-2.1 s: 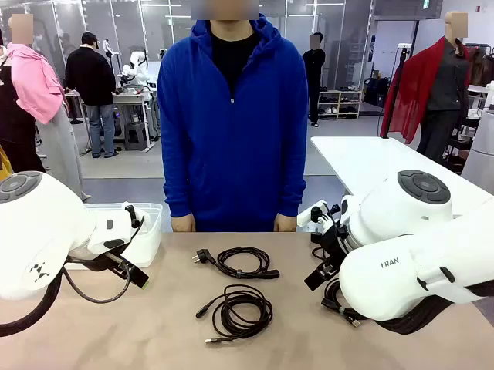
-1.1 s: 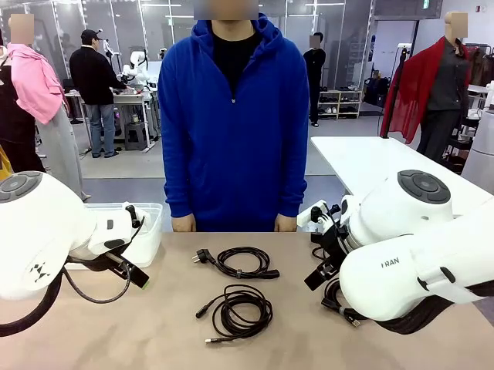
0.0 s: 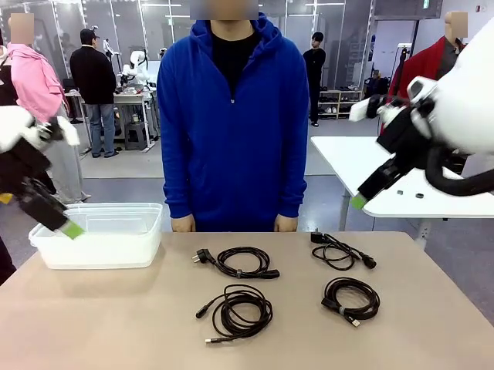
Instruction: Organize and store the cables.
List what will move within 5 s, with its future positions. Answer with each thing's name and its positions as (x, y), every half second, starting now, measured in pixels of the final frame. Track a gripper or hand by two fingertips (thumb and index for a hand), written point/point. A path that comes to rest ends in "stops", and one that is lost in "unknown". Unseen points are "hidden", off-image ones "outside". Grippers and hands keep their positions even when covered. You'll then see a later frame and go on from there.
black power cable: (340, 251) (340, 251) (340, 251) (340, 251) (340, 251) (340, 251) (330, 246) (294, 212) (247, 161) (227, 158) (260, 152)
hand on the left: (193, 231)/(188, 237) (193, 231)/(189, 237) (194, 231)/(189, 237) (195, 231)/(191, 237) (196, 230)/(192, 237) (199, 229)/(194, 235) (199, 228)/(194, 235) (206, 205)/(206, 214) (220, 167)/(227, 179) (215, 174)/(224, 182) (195, 213)/(193, 219)
hand on the right: (276, 230)/(281, 237) (276, 230)/(281, 237) (277, 230)/(282, 237) (278, 230)/(282, 237) (287, 227)/(292, 234) (323, 234)/(332, 238) (330, 239)/(343, 242) (296, 204)/(303, 209) (253, 148)/(246, 156) (225, 143)/(226, 151) (320, 72)/(323, 80)
robot's left gripper: (79, 233)/(66, 212) (15, 220)/(10, 196) outside outside outside outside outside outside (15, 199)/(14, 169) (108, 182)/(113, 153) (144, 193)/(150, 163)
robot's right gripper: (383, 187)/(358, 203) (453, 164)/(432, 180) (488, 165)/(471, 182) (491, 182)/(476, 198) stops

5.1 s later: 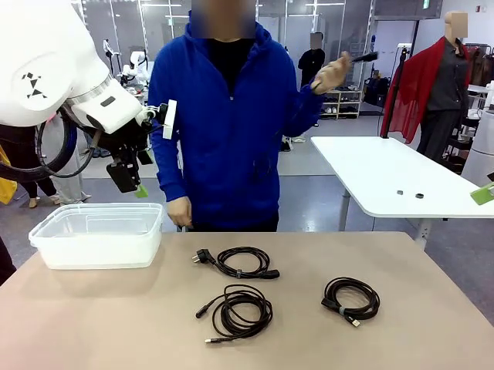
black power cable: (269, 150) (290, 150) (288, 155) (285, 161) (292, 168) (299, 175) (299, 175) (291, 170) (286, 178) (291, 189) (297, 197)
hand on the left: (190, 222)/(186, 227) (154, 200)/(147, 206) (188, 210)/(182, 217) (228, 214)/(224, 221) (252, 197)/(249, 204) (277, 179)/(274, 186) (292, 169)/(289, 176) outside (259, 175)/(255, 182) (261, 181)/(258, 188) (271, 181)/(270, 188)
hand on the right: (344, 54)/(347, 62) (415, 51)/(426, 45) (371, 51)/(375, 52) (326, 65)/(322, 72) (322, 96)/(318, 103) (318, 127)/(314, 134) (321, 141)/(320, 147) (326, 138)/(332, 144) (303, 156)/(310, 161) (298, 169)/(305, 172) (293, 179)/(300, 181)
robot's left gripper: (144, 193)/(150, 163) (147, 194)/(153, 164) (202, 204)/(210, 176) (223, 223)/(230, 199) (238, 250)/(239, 229) (238, 266)/(241, 245) (238, 272)/(241, 252) (237, 277)/(240, 258) (237, 277)/(240, 258) (238, 283)/(241, 264) (240, 277)/(240, 274)

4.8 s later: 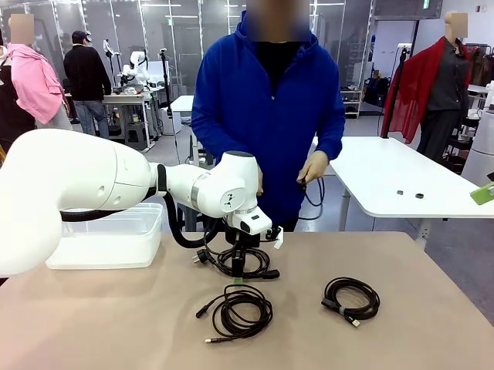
black power cable with gray tie: (238, 263) (238, 263) (238, 260) (240, 251) (235, 227) (210, 205) (171, 202) (152, 200) (152, 200) (115, 187) (93, 199)
black power cable: (296, 198) (298, 195) (298, 190) (293, 183) (291, 180) (299, 174) (298, 164) (292, 157) (288, 159) (285, 156) (280, 158)
hand on the left: (262, 187)/(260, 193) (282, 172)/(280, 179) (285, 162)/(283, 167) (279, 161)/(278, 167) (280, 162)/(277, 167) (275, 175)/(271, 181) (250, 197)/(247, 203) (250, 195)/(254, 203) (271, 162)/(269, 167) (275, 144)/(276, 149) (279, 136)/(285, 145)
hand on the right: (298, 180)/(306, 181) (289, 178)/(293, 182) (293, 175)/(286, 184) (290, 166)/(281, 174) (291, 170)/(291, 176) (305, 154)/(297, 159) (306, 136)/(306, 145) (295, 127)/(300, 136) (278, 136)/(284, 142) (273, 145)/(281, 150) (279, 149)/(281, 156)
robot's left gripper: (239, 280)/(240, 273) (240, 274)/(240, 274) (240, 275)/(241, 271) (243, 252)/(244, 248) (237, 225)/(238, 222) (208, 196)/(209, 192) (150, 189)/(154, 184) (142, 195)/(145, 190) (144, 193)/(147, 188) (102, 177)/(105, 172) (78, 198)/(81, 193)

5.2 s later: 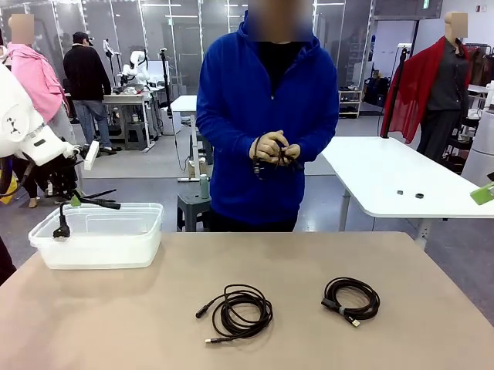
black power cable with gray tie: (86, 207) (84, 219) (83, 225) (83, 235) (84, 245) (86, 253) stops
black power cable: (278, 160) (286, 168) (283, 154) (279, 146) (278, 149) (276, 166) (279, 160) (291, 151) (323, 148) (341, 146) (339, 147)
hand on the left: (281, 134)/(288, 145) (286, 160)/(284, 165) (269, 160)/(279, 171) (277, 160)/(288, 169) (274, 160)/(278, 166) (263, 166)/(263, 175) (273, 161)/(271, 170) (293, 153)/(289, 160) (331, 146)/(326, 153) (358, 143)/(355, 150) (360, 142)/(356, 148)
hand on the right: (283, 150)/(281, 158) (286, 156)/(284, 163) (277, 134)/(270, 140) (257, 127)/(260, 133) (265, 131)/(264, 137) (271, 152)/(274, 158) (271, 148)/(277, 155) (278, 140)/(286, 146) (312, 139)/(319, 143) outside (336, 149)/(330, 153)
robot's left gripper: (77, 203)/(79, 199) (78, 217)/(80, 212) (77, 226)/(78, 222) (75, 226)/(78, 218) (73, 229)/(78, 213) (57, 224)/(65, 206) (53, 224)/(64, 204) stops

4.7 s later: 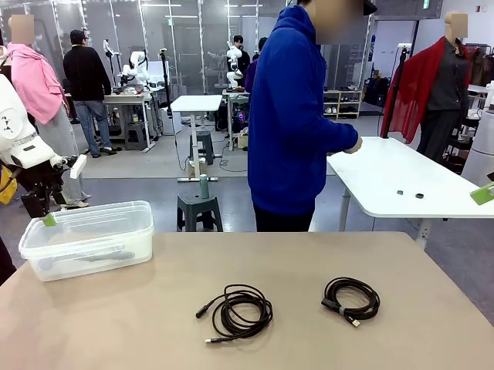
black power cable: (340, 146) (338, 147) (332, 146) (328, 146) (323, 145) (335, 144) (313, 153) (304, 165) (307, 162) (319, 157) (323, 148)
dark velcro cable tie: (419, 196) (419, 196) (419, 196) (416, 197) (396, 194) (346, 148) (314, 143) (298, 147) (301, 145) (315, 145) (323, 142)
hand on the left: (360, 141)/(357, 148) (360, 142)/(355, 148) (374, 160)/(365, 164) (412, 194)/(417, 197) (394, 192)/(399, 194) (347, 146)/(347, 151) (311, 140)/(317, 146) (296, 140)/(300, 145) (298, 134)/(303, 143) (312, 139)/(317, 148) (323, 137)/(327, 144)
hand on the right: (333, 150)/(328, 154) (339, 148)/(332, 153) outside outside outside (331, 133)/(337, 138) (310, 133)/(313, 140) (300, 143)/(304, 153) (301, 139)/(306, 149) (310, 137)/(317, 144) (317, 129)/(322, 136)
robot's left gripper: (52, 225)/(63, 205) (53, 223)/(64, 203) (49, 219)/(62, 200) (42, 196)/(52, 178) (25, 187)/(29, 168) (32, 178)/(26, 162) (29, 190)/(23, 170) stops

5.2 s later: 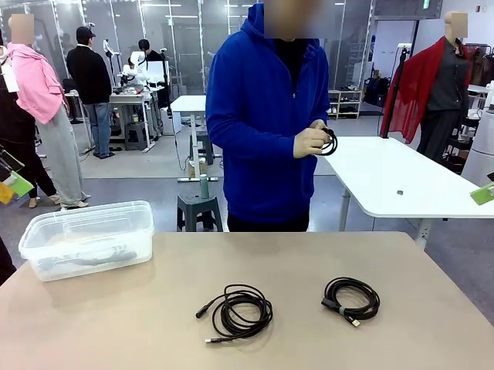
black power cable: (323, 143) (312, 143) (309, 146) (306, 147) (301, 148) (302, 149) (308, 152) (307, 157) stops
dark velcro cable tie: (325, 140) (318, 135) (315, 137) (312, 138) (309, 134) (310, 131) (312, 134) (314, 141) (317, 141) (313, 142) (312, 142)
hand on the left: (326, 135)/(330, 141) (320, 136)/(328, 144) (316, 133)/(319, 141) (313, 130)/(311, 138) (309, 129)/(307, 136) (308, 130)/(306, 137) (310, 132)/(309, 140) (313, 135)/(315, 141) (314, 136)/(317, 142) (312, 136)/(313, 144) (311, 137)/(311, 144)
hand on the right: (319, 124)/(323, 132) (310, 126)/(318, 133) (317, 124)/(314, 138) (321, 126)/(310, 142) (312, 130)/(308, 138) (308, 123)/(309, 135) (311, 124)/(312, 135) (316, 129)/(315, 142) (318, 132)/(317, 143) (316, 134)/(313, 144) (314, 134)/(311, 143)

